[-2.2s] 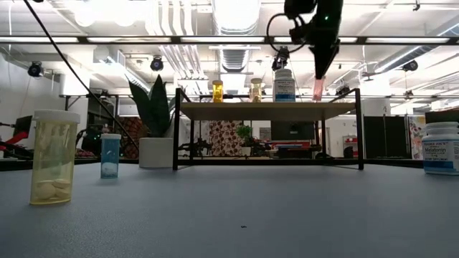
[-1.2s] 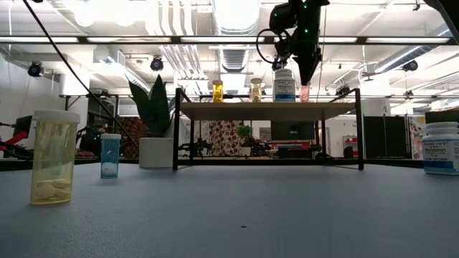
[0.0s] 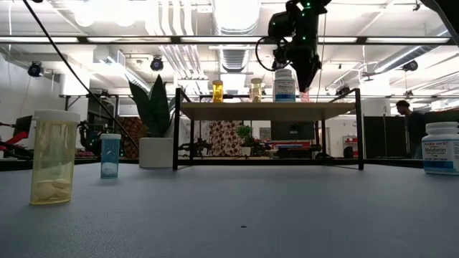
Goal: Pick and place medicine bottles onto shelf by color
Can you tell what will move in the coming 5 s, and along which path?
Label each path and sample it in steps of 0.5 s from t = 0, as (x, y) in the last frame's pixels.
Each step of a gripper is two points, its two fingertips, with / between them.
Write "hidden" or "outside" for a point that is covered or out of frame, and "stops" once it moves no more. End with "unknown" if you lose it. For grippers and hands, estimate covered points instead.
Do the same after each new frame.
blue pill bottle: (110, 156) (110, 156) (110, 156) (110, 156) (110, 156) (110, 156) (110, 156) (112, 154) (119, 145) (157, 90) (211, 26)
robot's left gripper: outside outside outside outside outside (155, 57)/(155, 56) (116, 122)/(114, 124) (115, 135)/(112, 140) (110, 140)/(108, 143) (159, 68)/(158, 64) (211, 11)/(212, 9)
robot's right gripper: (302, 91)/(304, 91) (298, 82)/(301, 83) (291, 47)/(294, 50) (304, 21)/(299, 29) (323, 44)/(312, 52) (315, 61)/(294, 73) (312, 79)/(291, 89) (311, 86)/(291, 95) (311, 85)/(291, 95) (291, 56)/(276, 71) (284, 41)/(272, 52)

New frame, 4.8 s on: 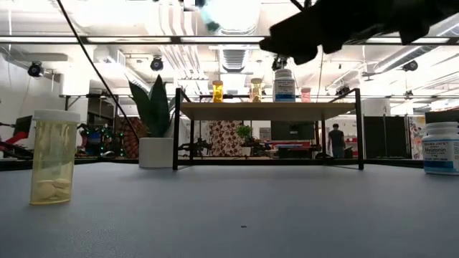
blue pill bottle: (208, 16) (214, 39) hidden hidden hidden hidden hidden hidden hidden hidden hidden
robot's left gripper: (203, 5)/(203, 0) (210, 33)/(212, 32) (209, 78)/(211, 78) (213, 86)/(215, 85) (211, 91)/(213, 90) (211, 91)/(214, 90) (213, 98)/(215, 97) (209, 90)/(211, 89) (208, 88)/(208, 88) (214, 88)/(214, 88) (213, 89)/(213, 89)
robot's right gripper: (274, 34)/(263, 45) (290, 55)/(279, 67) (292, 58)/(281, 70) (292, 59)/(281, 71) (292, 60)/(281, 71) (293, 61)/(281, 72) (295, 65)/(283, 76) (296, 67)/(284, 78) (297, 70)/(285, 80) stops

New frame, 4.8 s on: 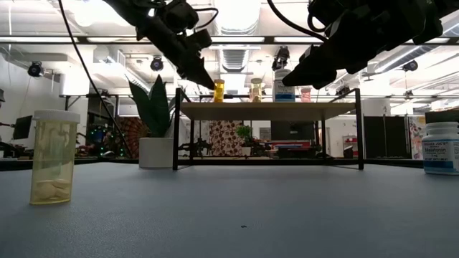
robot's left gripper: (214, 88)/(214, 88) (212, 92)/(212, 91) (210, 73)/(210, 73) (227, 47)/(227, 46) (235, 11)/(234, 11) (223, 44)/(223, 44) (225, 62)/(225, 62) (221, 70)/(221, 71) (223, 78)/(223, 79) (222, 65)/(222, 65) (220, 79)/(220, 80)
robot's right gripper: (298, 71)/(286, 81) (298, 71)/(286, 81) (300, 76)/(289, 86) (303, 81)/(291, 90) (330, 77)/(315, 88) (330, 4)/(318, 21) outside/(309, 3) (304, 12)/(304, 12) (305, 13)/(305, 13) (305, 15)/(305, 15) (306, 18)/(306, 18)

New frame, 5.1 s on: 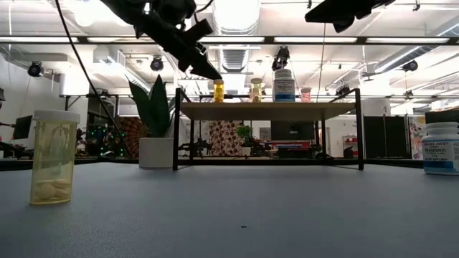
robot's left gripper: (220, 79)/(220, 80) (218, 78)/(218, 79) (224, 61)/(224, 62) (233, 45)/(233, 45) (233, 42)/(233, 42) (219, 38)/(219, 38) (200, 23)/(200, 23) stops
robot's right gripper: (306, 18)/(306, 18) (306, 20)/(306, 20) (305, 24)/(305, 24) (297, 18)/(297, 18) (285, 35)/(285, 35) (278, 53)/(278, 53) (278, 69)/(278, 69) (276, 59)/(276, 59) (281, 71)/(281, 71) (287, 71)/(287, 71) (286, 70)/(286, 70)

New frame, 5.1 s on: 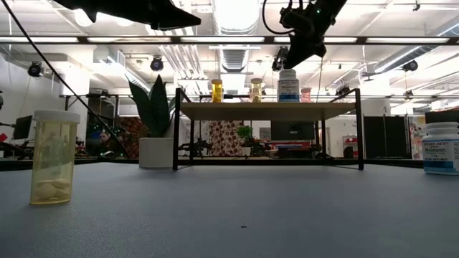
robot's left gripper: (199, 21)/(199, 21) (199, 21)/(199, 21) (199, 24)/(199, 24) (199, 24)/(199, 24) (199, 25)/(199, 25) (199, 24)/(199, 24) (201, 19)/(201, 18) (155, 70)/(155, 68) (77, 111)/(79, 109) (64, 136)/(73, 134) (58, 146)/(65, 148)
robot's right gripper: (285, 69)/(285, 69) (288, 56)/(288, 56) (299, 79)/(299, 79) (299, 82)/(299, 82) (303, 67)/(303, 67) (395, 81)/(395, 81) (428, 100)/(432, 101) (350, 84)/(351, 89) (327, 81)/(326, 85) (335, 94)/(333, 97) (337, 98)/(336, 101)

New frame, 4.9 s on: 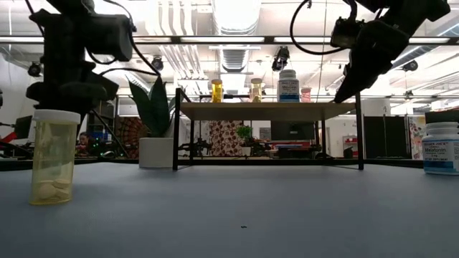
pale green pill bottle: hidden (69, 148) (154, 97) (186, 84) (217, 71) (249, 59) (249, 58) (252, 57) (277, 60) (287, 25) (282, 18)
robot's left gripper: (60, 144)/(69, 145) (68, 145)/(70, 146) (150, 93)/(150, 89) (218, 69)/(217, 65) (234, 62)/(233, 59) (243, 51)/(242, 48) (243, 51)/(243, 48) (243, 51)/(242, 47) (235, 33)/(231, 29) (237, 6)/outside (266, 19)/(270, 11)
robot's right gripper: (337, 98)/(335, 101) (339, 99)/(337, 102) (305, 74)/(303, 81) (265, 62)/(263, 67) (255, 60)/(254, 70) (256, 62)/(255, 71) (255, 63)/(255, 69) (258, 66)/(257, 70) (294, 76)/(292, 79) (290, 31)/(288, 36) (277, 35)/(276, 39)

